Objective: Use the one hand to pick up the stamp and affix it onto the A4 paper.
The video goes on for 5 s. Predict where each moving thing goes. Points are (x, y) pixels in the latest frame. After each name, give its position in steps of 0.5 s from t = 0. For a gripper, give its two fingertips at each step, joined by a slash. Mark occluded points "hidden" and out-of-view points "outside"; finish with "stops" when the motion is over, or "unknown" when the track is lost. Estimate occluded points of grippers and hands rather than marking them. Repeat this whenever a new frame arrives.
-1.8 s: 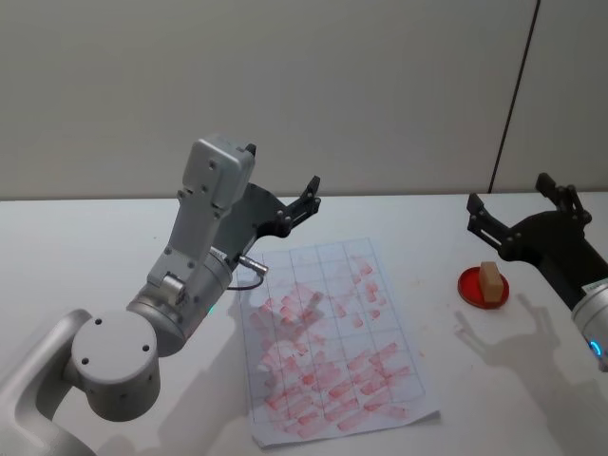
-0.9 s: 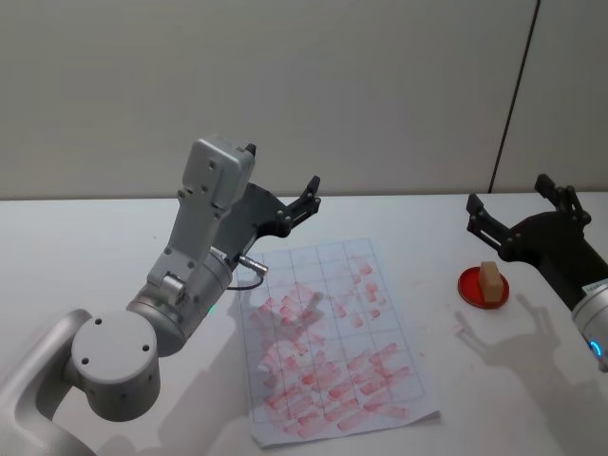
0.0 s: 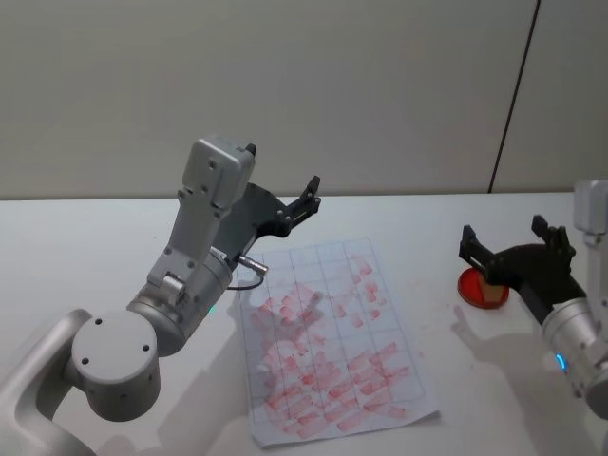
wooden block stamp: (491, 282) (491, 282) (491, 282) (491, 282) (493, 280) (500, 273) (502, 271) (498, 275) (494, 280) (488, 272) (482, 257)
right gripper: (467, 227)/(537, 217) (467, 244)/(534, 240) (467, 257)/(528, 254) (469, 269)/(520, 267) (481, 273)/(510, 271) (493, 266)/(514, 265) (495, 264)/(516, 263) (491, 269)/(512, 268) (487, 274)/(508, 273) (482, 267)/(503, 265) (476, 252)/(497, 250)

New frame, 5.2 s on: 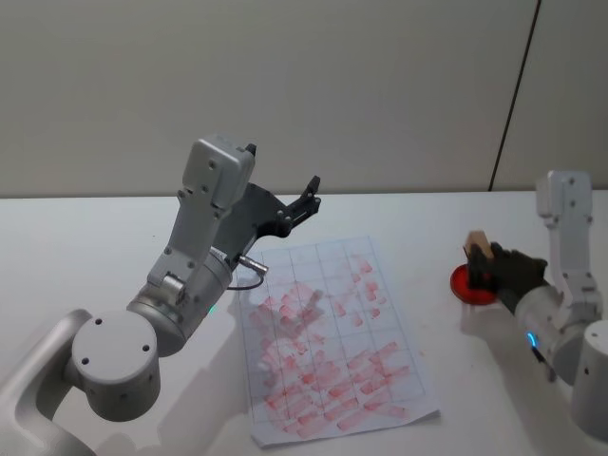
wooden block stamp: (480, 251) (440, 269) (400, 288) (384, 307) (382, 318) (380, 319) (380, 319) (388, 303) (428, 257) (495, 243) (505, 258)
right gripper: (474, 246)/(495, 244) (434, 265)/(454, 262) (394, 285)/(413, 280) (378, 305)/(397, 299) (376, 316)/(394, 310) (374, 317)/(393, 311) (374, 319)/(392, 312) (382, 304)/(400, 298) (421, 257)/(441, 251) (488, 244)/(510, 239) (499, 257)/(520, 254)

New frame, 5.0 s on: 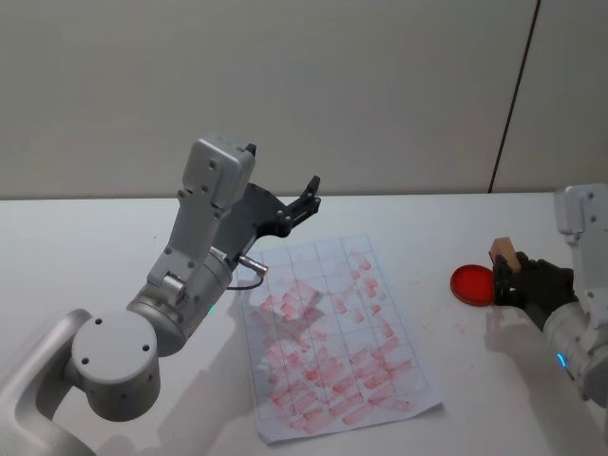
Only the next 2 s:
wooden block stamp: (505, 258) (492, 263) (485, 276) stops
right gripper: (499, 257)/(520, 254) (485, 261)/(506, 258) (470, 263)/(514, 256) (474, 237)/(540, 226) (497, 206)/(567, 191)

